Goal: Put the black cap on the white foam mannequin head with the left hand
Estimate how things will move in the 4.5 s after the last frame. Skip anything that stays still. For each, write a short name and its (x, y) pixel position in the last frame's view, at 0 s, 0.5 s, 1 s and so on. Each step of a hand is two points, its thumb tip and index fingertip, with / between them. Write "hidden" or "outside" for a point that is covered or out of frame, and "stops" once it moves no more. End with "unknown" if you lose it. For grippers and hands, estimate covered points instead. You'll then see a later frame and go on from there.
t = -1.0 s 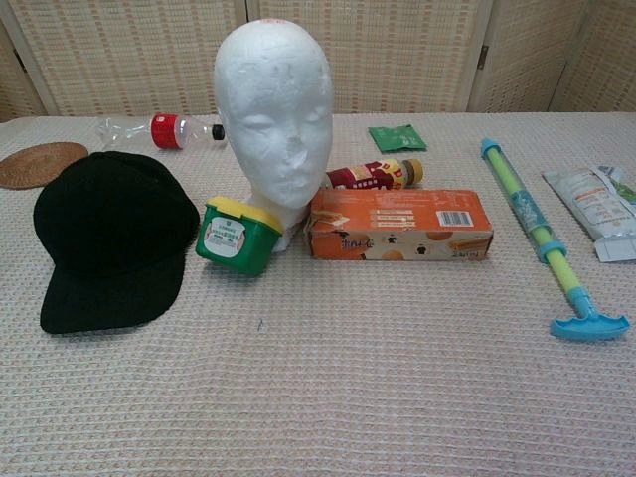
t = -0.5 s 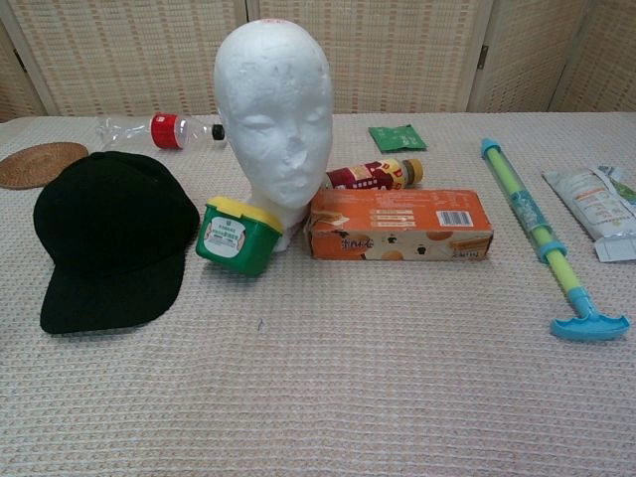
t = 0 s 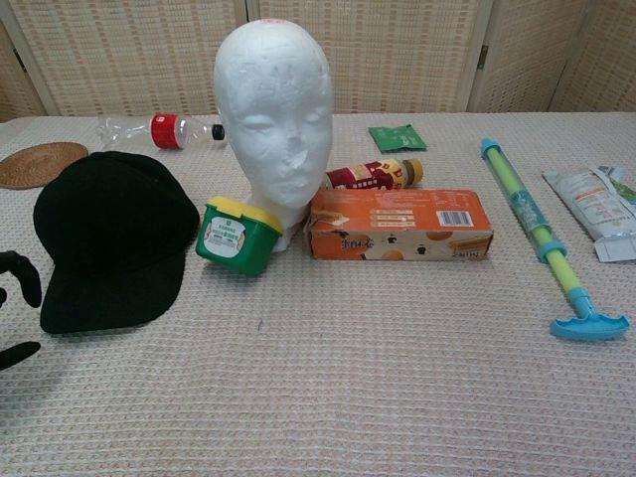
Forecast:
black baseball cap: (114, 240) (114, 240) (115, 238) (118, 232) (102, 171) (85, 107) hidden (268, 8) (258, 58) (261, 102)
left robot hand: (38, 346)/(36, 304) (87, 348)/(87, 304) (98, 335)/(100, 299) (85, 310)/(87, 294) (43, 228)/(45, 214) (12, 146)/(12, 133) outside (169, 33)/(159, 20) (164, 90)/(162, 70) (104, 174)/(109, 69)

